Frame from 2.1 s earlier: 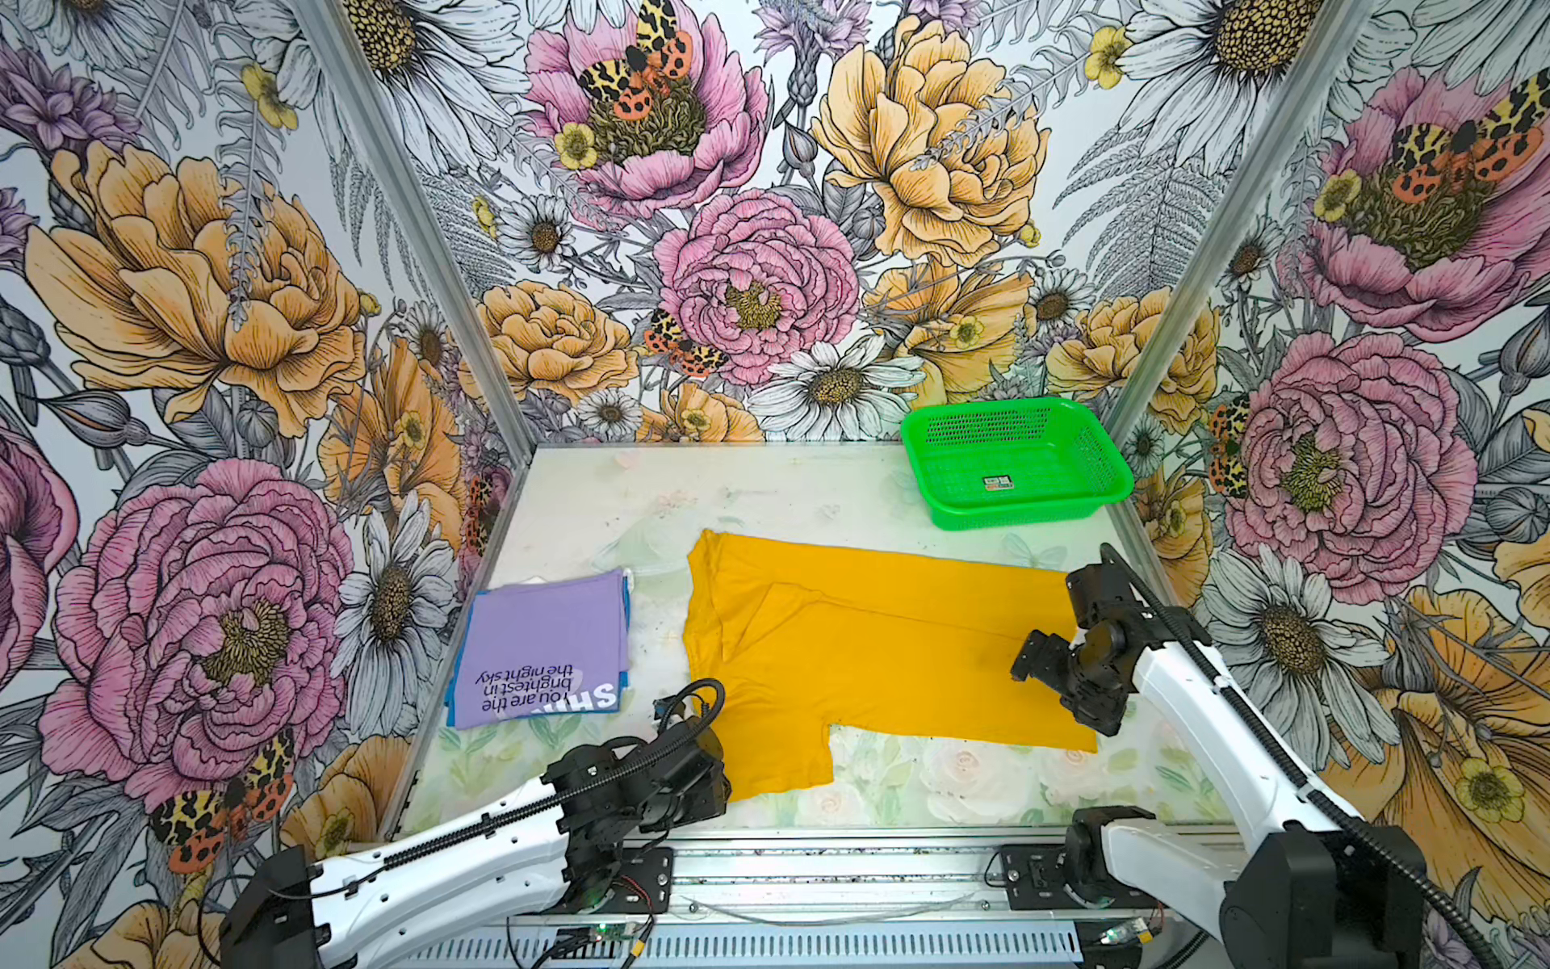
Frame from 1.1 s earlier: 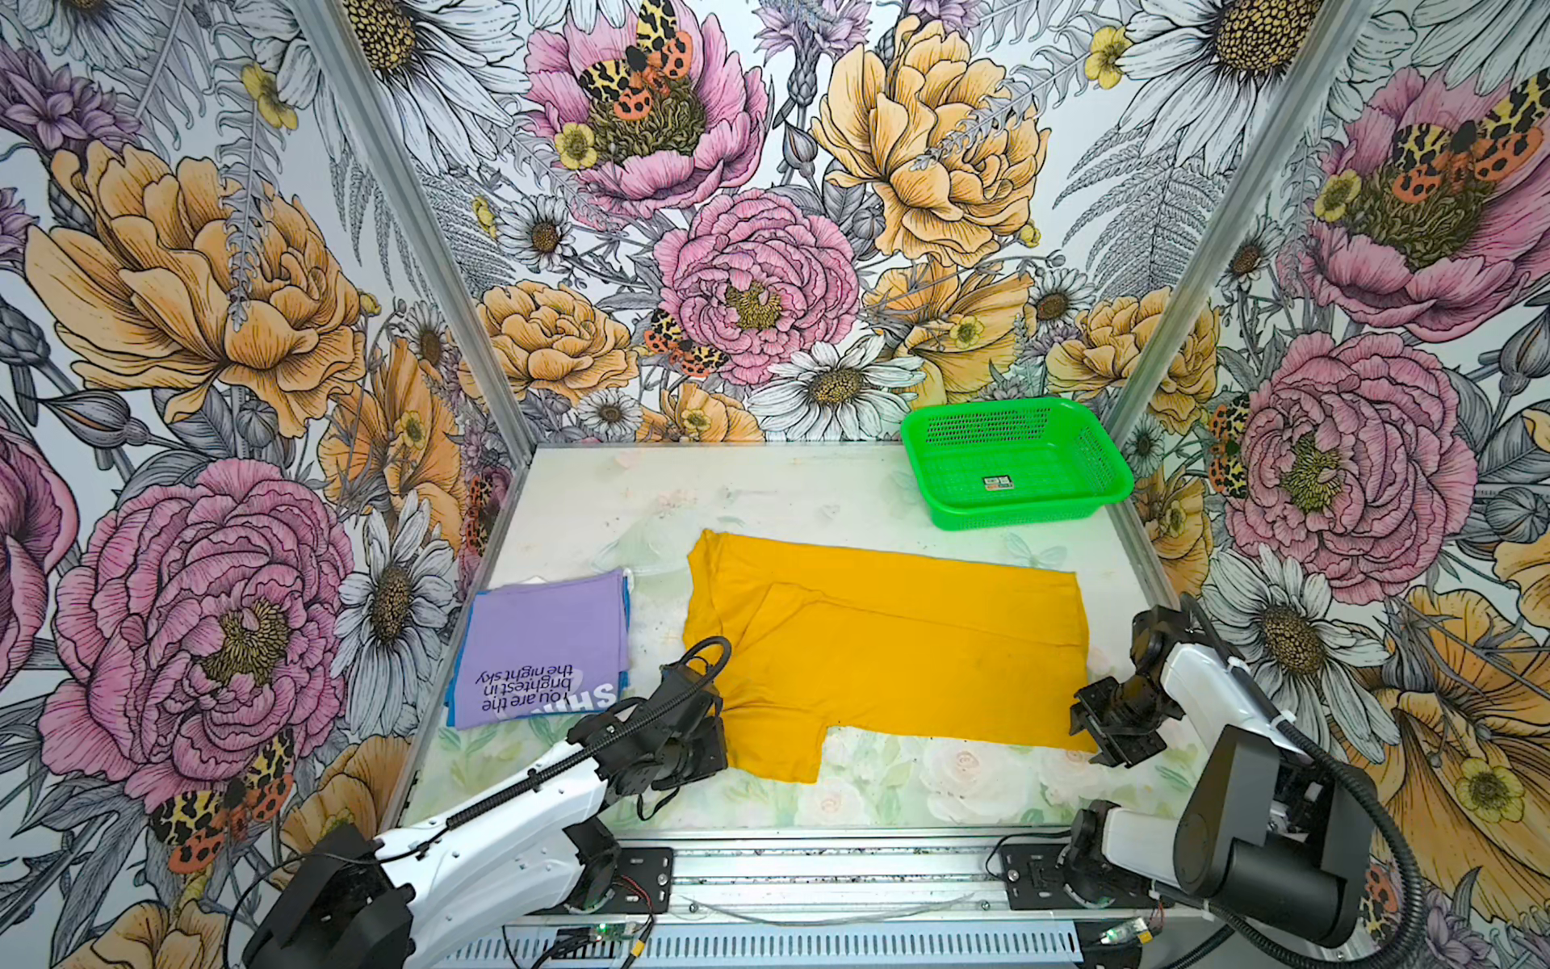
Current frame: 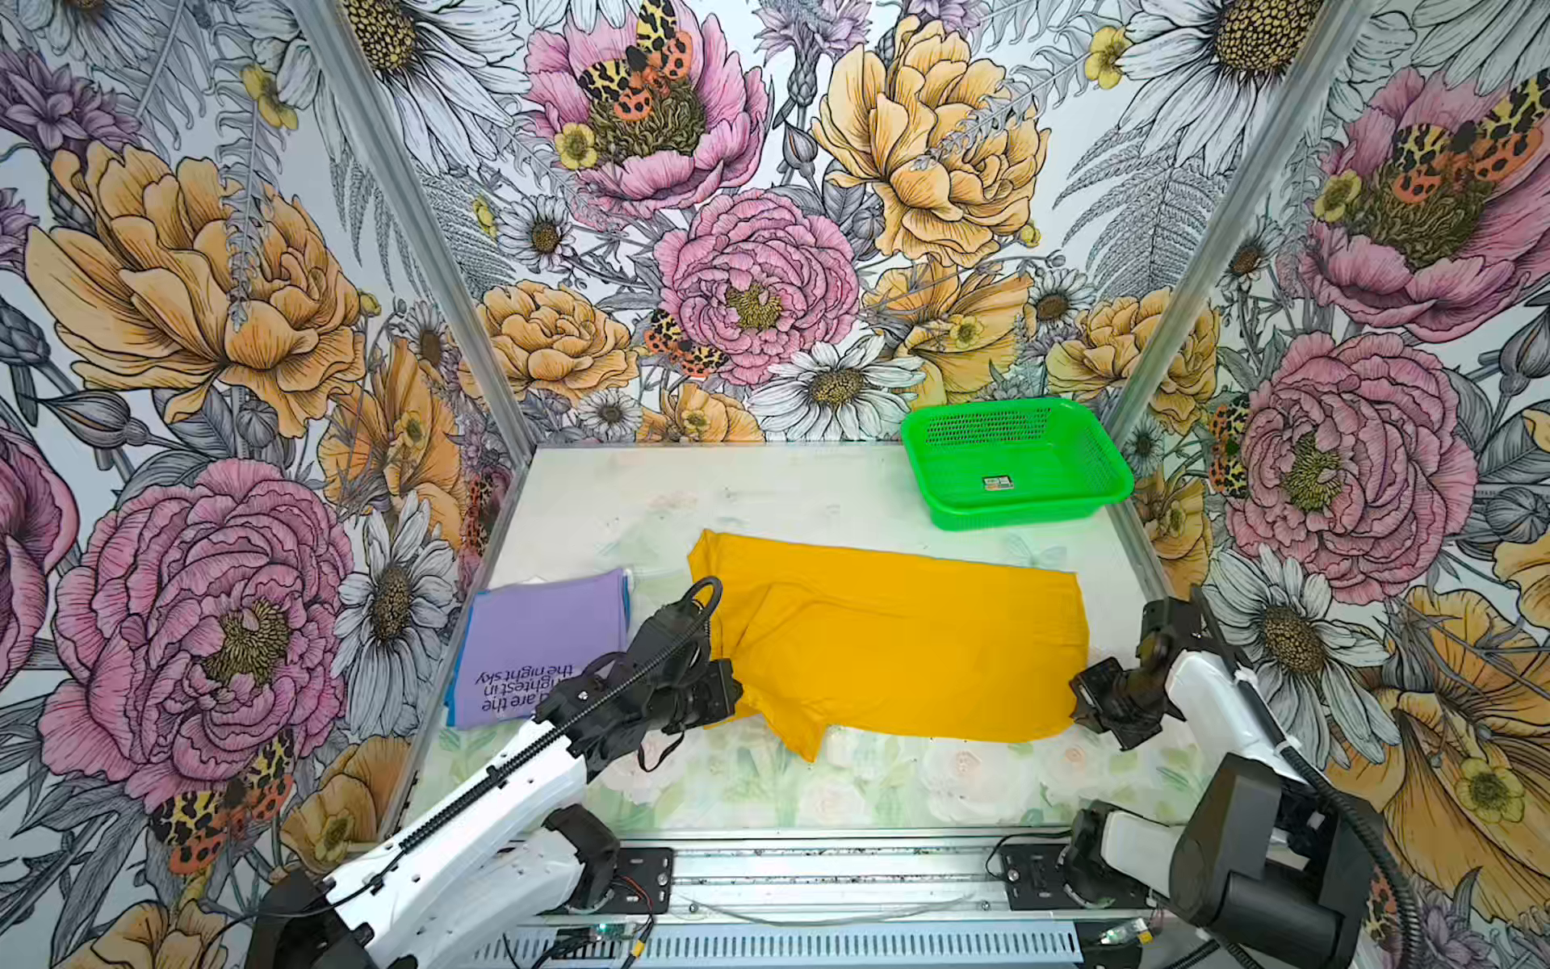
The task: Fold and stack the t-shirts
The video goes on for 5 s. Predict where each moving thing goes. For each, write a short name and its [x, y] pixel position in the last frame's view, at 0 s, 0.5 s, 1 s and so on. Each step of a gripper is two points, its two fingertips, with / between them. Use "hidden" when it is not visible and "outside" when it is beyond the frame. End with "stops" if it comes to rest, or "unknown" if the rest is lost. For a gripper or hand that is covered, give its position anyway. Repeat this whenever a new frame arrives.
yellow t-shirt: [877, 640] [877, 620] [877, 610] [877, 604] [881, 601] [881, 601] [881, 601] [879, 598] [865, 613] [857, 633] [866, 637]
left gripper: [736, 703]/[736, 693] [736, 618]/[736, 608] [744, 572]/[744, 562] [757, 542]/[757, 532] [767, 518]/[750, 488] [752, 579]/[739, 549] [729, 638]/[721, 610] [721, 594]/[716, 578] [731, 534]/[728, 514] [754, 537]/[750, 506] [775, 574]/[771, 544]
right gripper: [1073, 710]/[1080, 719] [1068, 654]/[1073, 666] [1063, 637]/[1068, 649] [1059, 628]/[1066, 641] [1063, 577]/[1088, 635] [1045, 584]/[1083, 626] [1035, 603]/[1073, 623] [1013, 641]/[1034, 653] [940, 699]/[959, 715] [907, 731]/[932, 746] [944, 726]/[968, 735]

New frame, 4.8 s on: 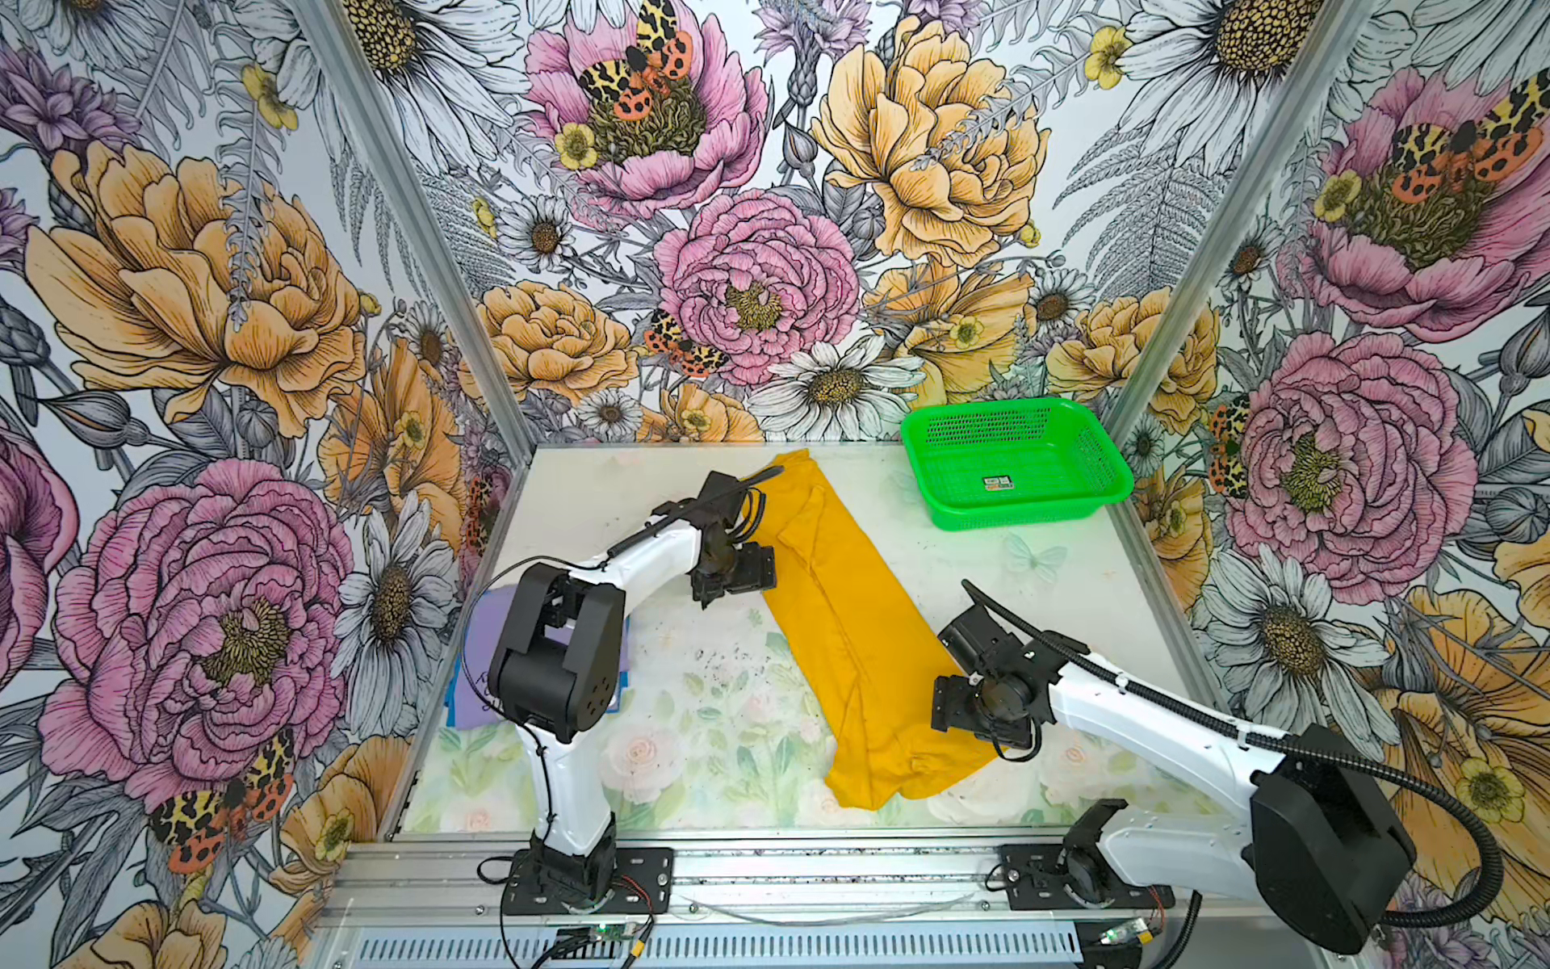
yellow t-shirt: [865, 637] [867, 637] [825, 631] [807, 626] stops
left gripper: [773, 584]/[770, 550] [780, 560]/[773, 535] [766, 517]/[762, 503] [742, 561]/[737, 531] [746, 675]/[731, 641] [758, 729]/[735, 699] [773, 758]/[770, 733] [857, 758]/[859, 715] [783, 770]/[783, 741] [761, 784]/[761, 766] [769, 793]/[769, 781]
right gripper: [935, 722]/[964, 732] [957, 732]/[974, 739] [884, 756]/[899, 763] [842, 735]/[861, 749] [843, 687]/[865, 703] [849, 684]/[871, 699] [857, 688]/[878, 703] [862, 694]/[878, 709] [834, 724]/[851, 739] [864, 758]/[880, 774] [900, 782]/[911, 795]

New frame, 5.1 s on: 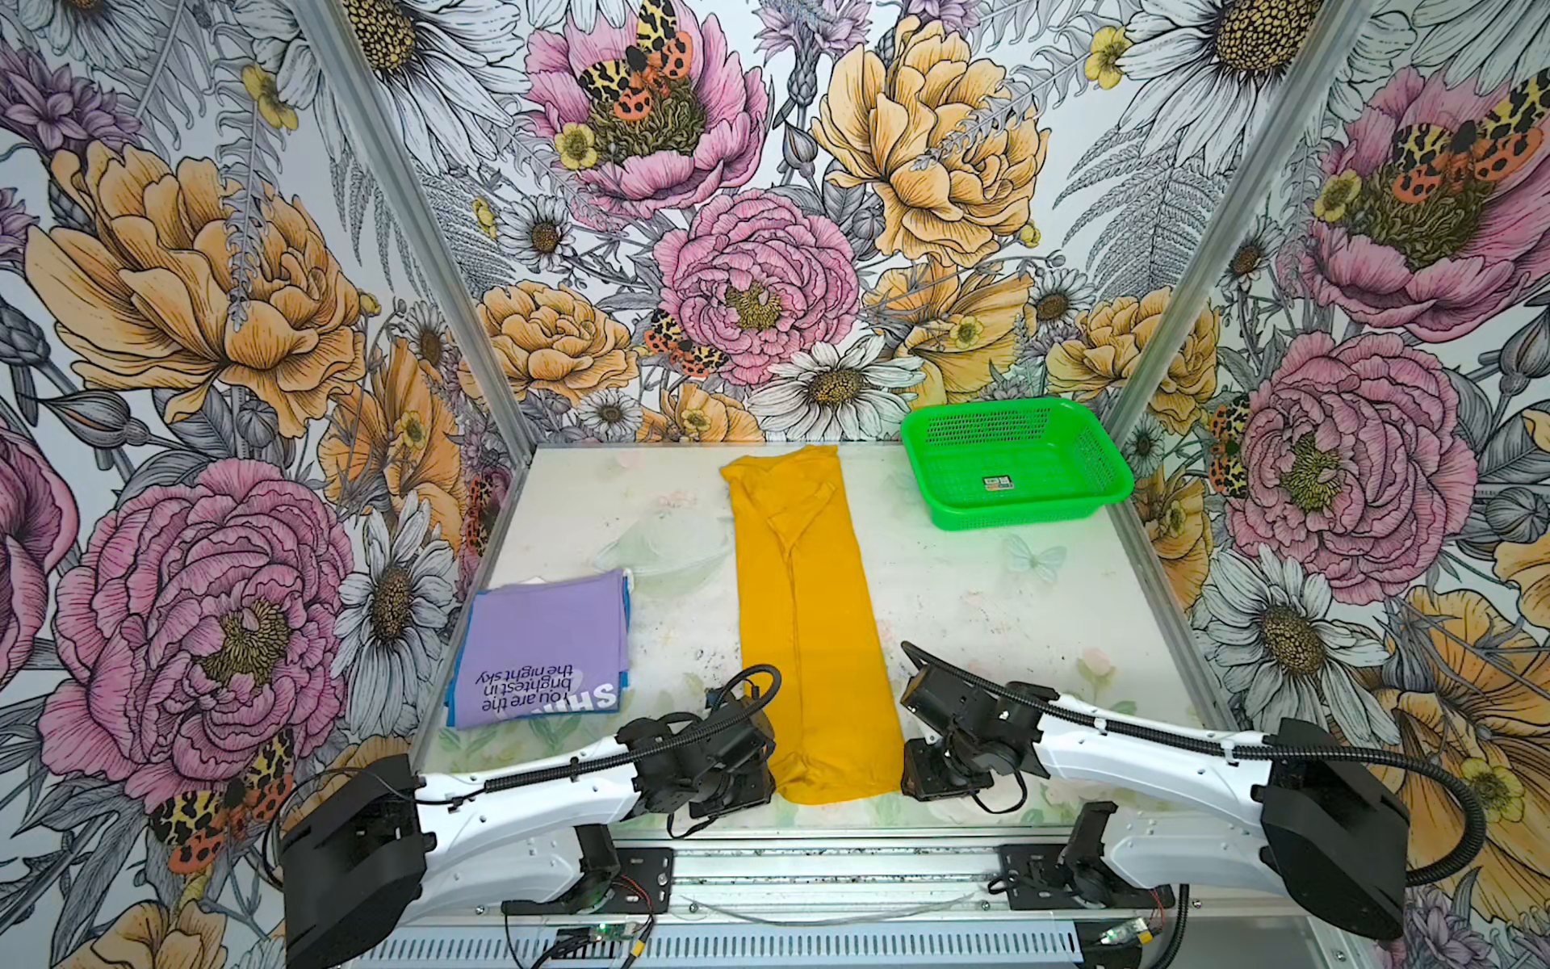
yellow t-shirt: [811, 627] [811, 627] [809, 637] [806, 623] [802, 594] [800, 579] [799, 572] stops
left gripper: [770, 795]/[770, 782] [765, 797]/[765, 787] [765, 812]/[765, 802] [765, 758]/[765, 749] [751, 686]/[751, 676] [750, 630]/[750, 621] [751, 606]/[751, 596] [746, 594]/[745, 581] [751, 577]/[734, 545] [763, 574]/[739, 545] [753, 591]/[731, 564]
right gripper: [903, 785]/[913, 797] [908, 790]/[915, 799] [903, 802]/[913, 814] [894, 756]/[901, 768] [873, 669]/[879, 681] [862, 607]/[867, 617] [860, 580]/[865, 589] [857, 567]/[863, 577] [850, 555]/[865, 564] [869, 564]/[884, 574] [865, 610]/[879, 620]

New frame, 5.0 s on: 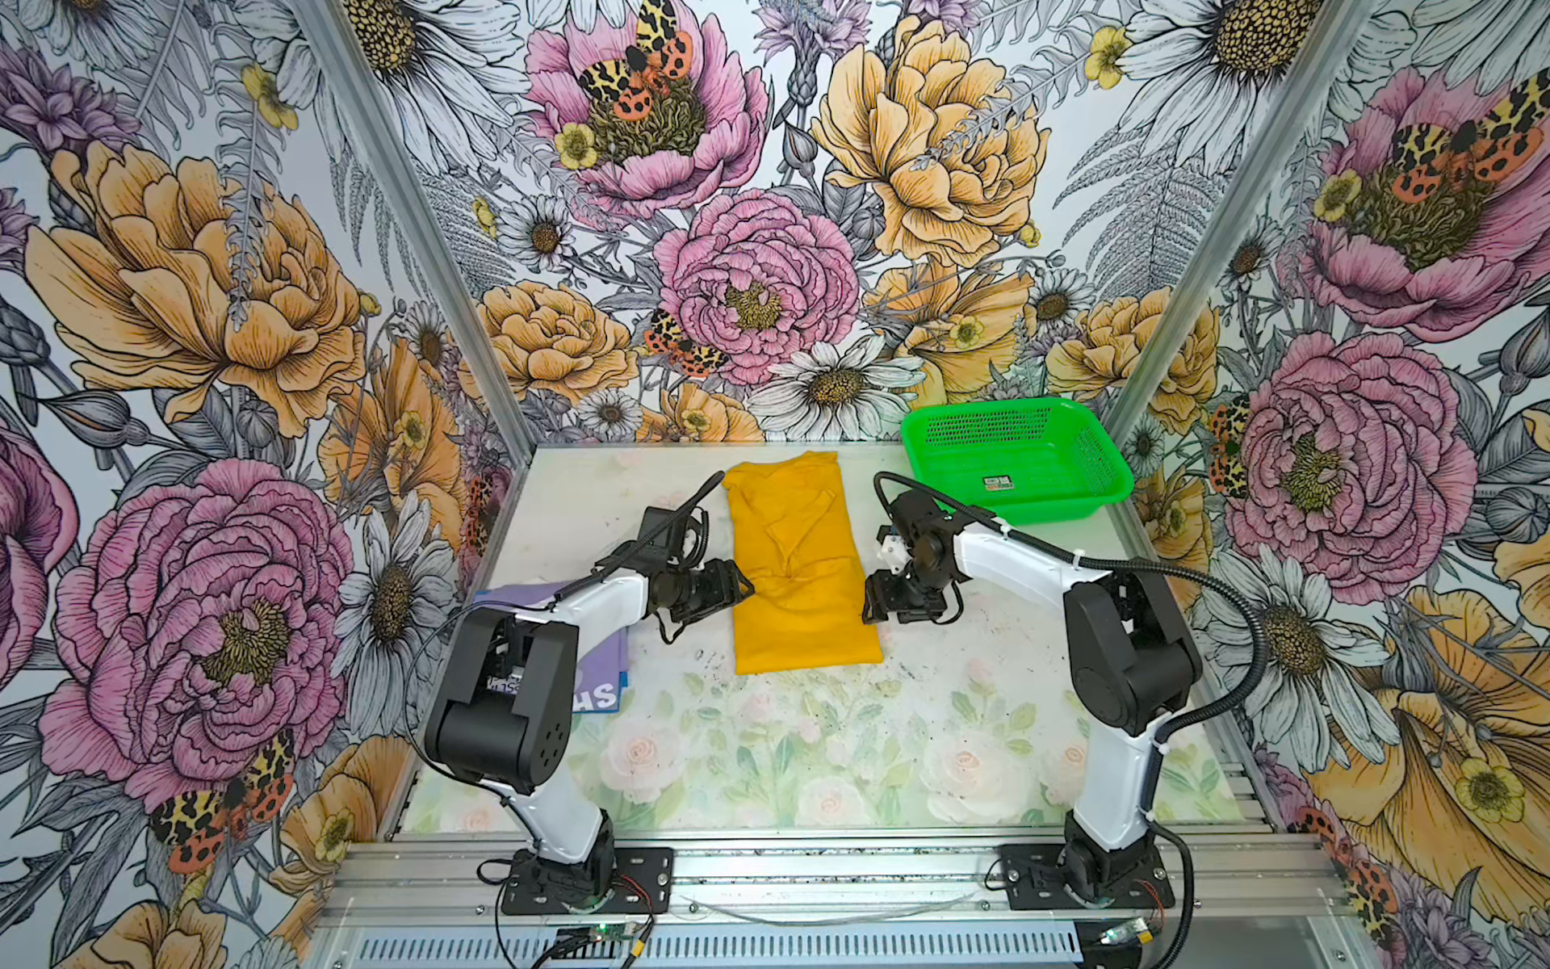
yellow t-shirt: [797, 564] [797, 564] [797, 564] [797, 564] [797, 564] [797, 562] [797, 560] [797, 560] [796, 560] [795, 564] [803, 606]
left gripper: [753, 591]/[731, 564] [759, 575]/[739, 548] [763, 564]/[741, 537] [765, 556]/[742, 530] [760, 562]/[748, 540] [759, 539]/[743, 519] [758, 533]/[738, 513] [757, 594]/[736, 568] [754, 646]/[734, 619] [745, 665]/[738, 650] [740, 692]/[736, 682]
right gripper: [865, 610]/[879, 620] [836, 617]/[853, 628] [800, 634]/[817, 647] [768, 652]/[785, 666] [768, 652]/[785, 666] [765, 649]/[782, 663] [775, 647]/[792, 661] [836, 647]/[853, 661] [881, 649]/[897, 662] [867, 657]/[878, 665] [874, 701]/[883, 709]

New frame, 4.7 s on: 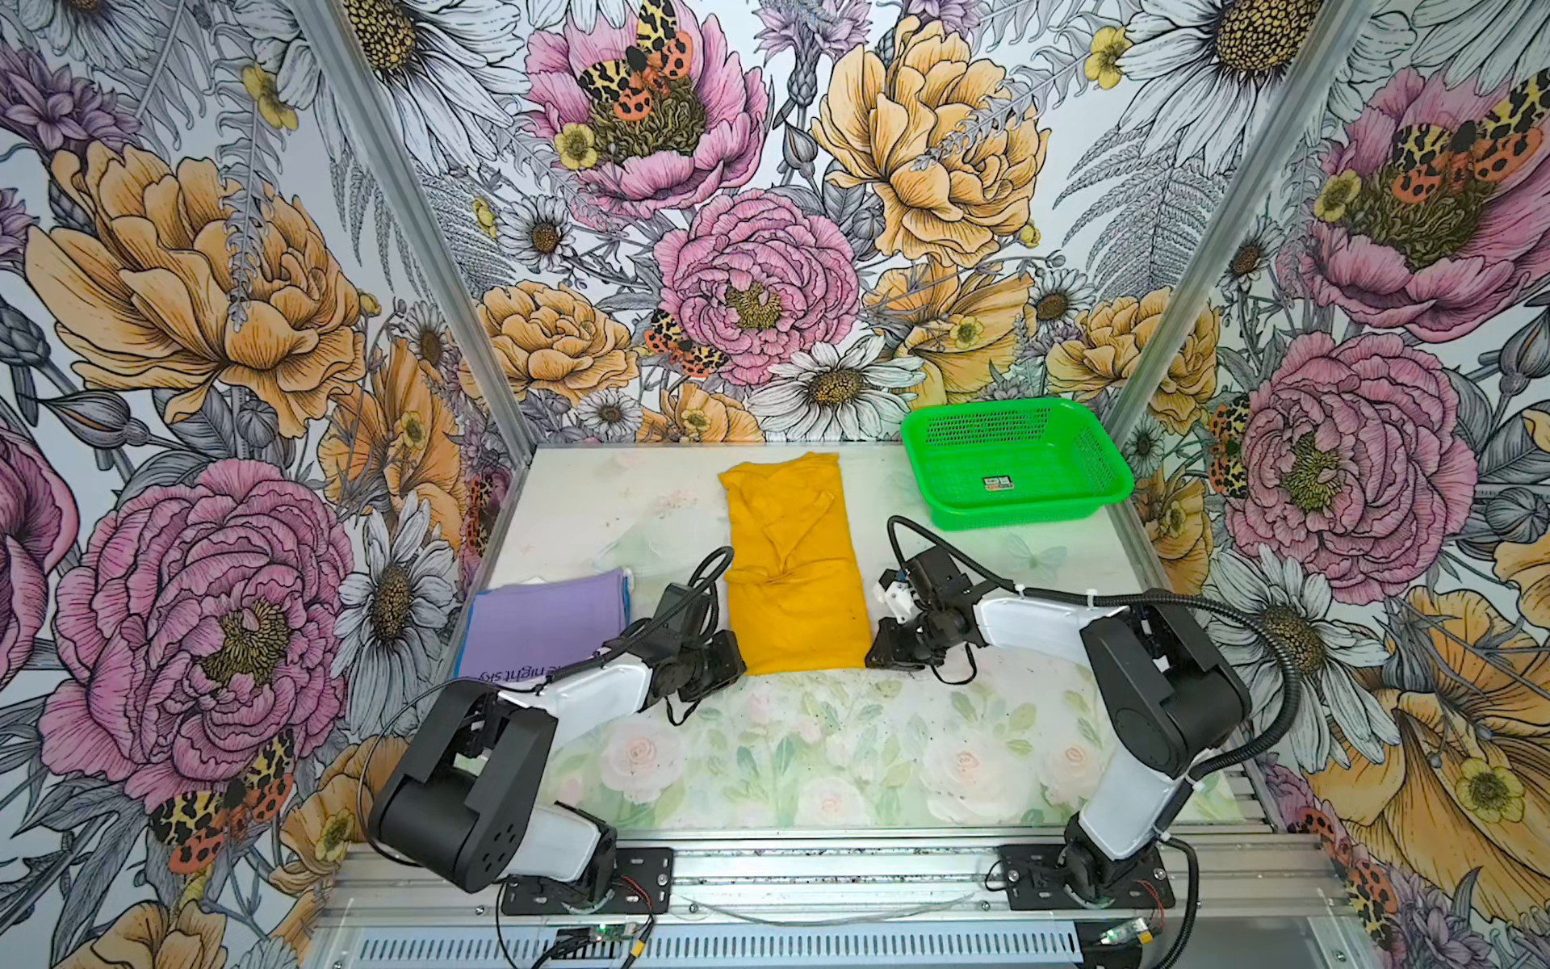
yellow t-shirt: [794, 564] [807, 627] [818, 678] [816, 660] [818, 643] [824, 632] stops
left gripper: [744, 671]/[739, 661] [738, 702]/[735, 692] [737, 715]/[735, 705] [761, 610]/[759, 600] [781, 569]/[779, 562] [795, 545]/[780, 526] [826, 542]/[798, 514] [833, 536]/[802, 512] [815, 538]/[787, 514] [804, 577]/[787, 546] [802, 602]/[793, 568]
right gripper: [865, 659]/[874, 666] [879, 723]/[887, 730] [892, 763]/[899, 771] [896, 656]/[903, 664] [898, 620]/[906, 627] [896, 588]/[917, 601] [874, 582]/[906, 599] [865, 599]/[898, 614] [869, 605]/[902, 619] [868, 618]/[897, 630] [874, 622]/[894, 639]

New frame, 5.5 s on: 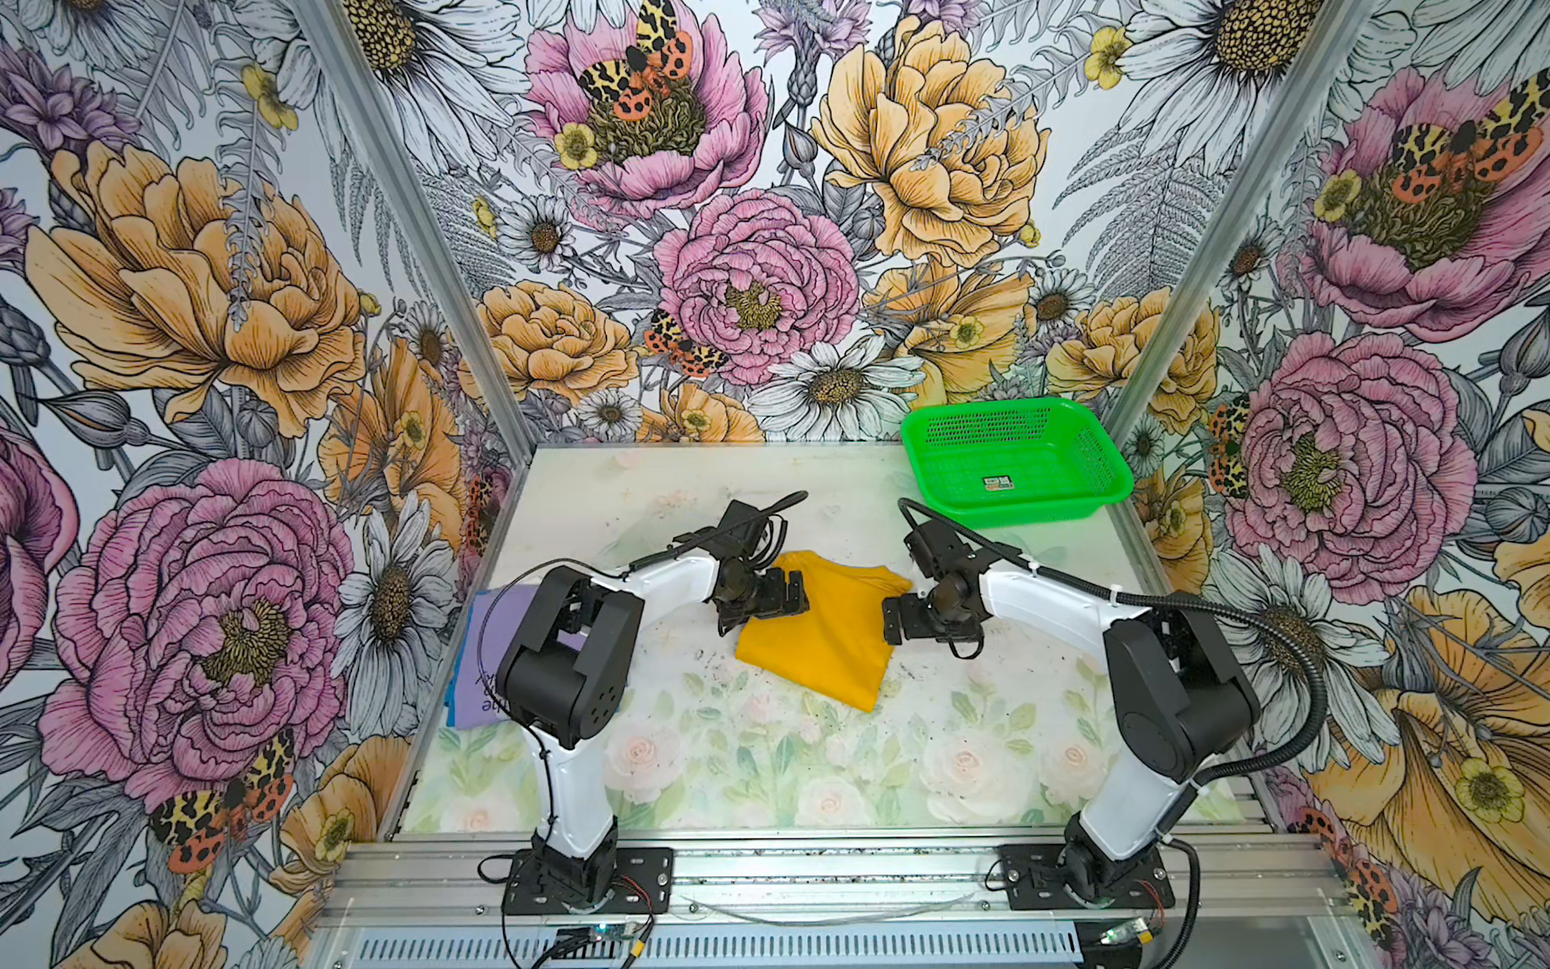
yellow t-shirt: [823, 627] [829, 635] [839, 639] [781, 625] [692, 608] [590, 608] [560, 625] [541, 646] stops
left gripper: [806, 608]/[799, 574] [829, 628]/[824, 592] [838, 642]/[837, 618] [791, 638]/[790, 621] [721, 630]/[718, 616] [614, 634]/[609, 620] [574, 629]/[570, 615] [593, 621]/[592, 587] [636, 614]/[638, 577] [635, 619]/[639, 595] [635, 613]/[639, 594]
right gripper: [884, 610]/[889, 642] [870, 619]/[878, 653] [858, 624]/[867, 658] [872, 619]/[882, 648] [891, 615]/[904, 637] [888, 630]/[905, 650] [884, 635]/[903, 655] [880, 639]/[899, 658] stops

